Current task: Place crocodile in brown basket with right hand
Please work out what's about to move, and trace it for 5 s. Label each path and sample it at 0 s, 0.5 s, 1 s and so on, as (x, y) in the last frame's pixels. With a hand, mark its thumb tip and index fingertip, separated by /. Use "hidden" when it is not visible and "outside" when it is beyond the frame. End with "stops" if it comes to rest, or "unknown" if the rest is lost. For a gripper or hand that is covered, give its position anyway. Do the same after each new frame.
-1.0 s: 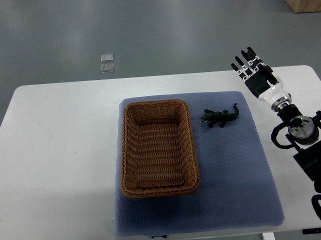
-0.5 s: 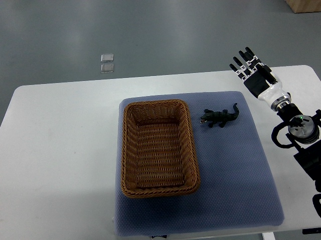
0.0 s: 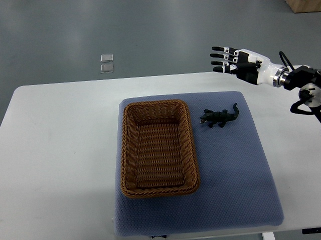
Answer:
dark green toy crocodile: (220, 116) (220, 116) (220, 116) (220, 116) (220, 117) (220, 111) (214, 103) (185, 102) (159, 107) (146, 134) (148, 142)
five-fingered robot hand: (231, 67)/(213, 49) (229, 101)/(211, 75) (227, 114)/(205, 92) (225, 126)/(205, 103) (226, 130)/(208, 108) (227, 121)/(210, 105) (222, 111)/(205, 97) (196, 109)/(173, 96) (172, 113)/(146, 100) (157, 140)/(135, 126) (161, 145)/(137, 128)

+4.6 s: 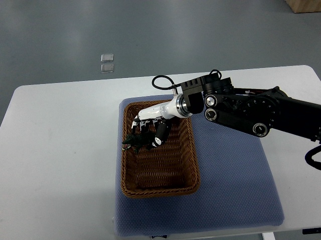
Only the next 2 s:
dark green toy crocodile: (143, 139) (149, 142) (156, 145) stops
five-fingered robot hand: (154, 145)/(132, 132) (163, 145)/(139, 127) (173, 144)/(145, 122) (210, 92)/(190, 70) (253, 28)/(245, 5)

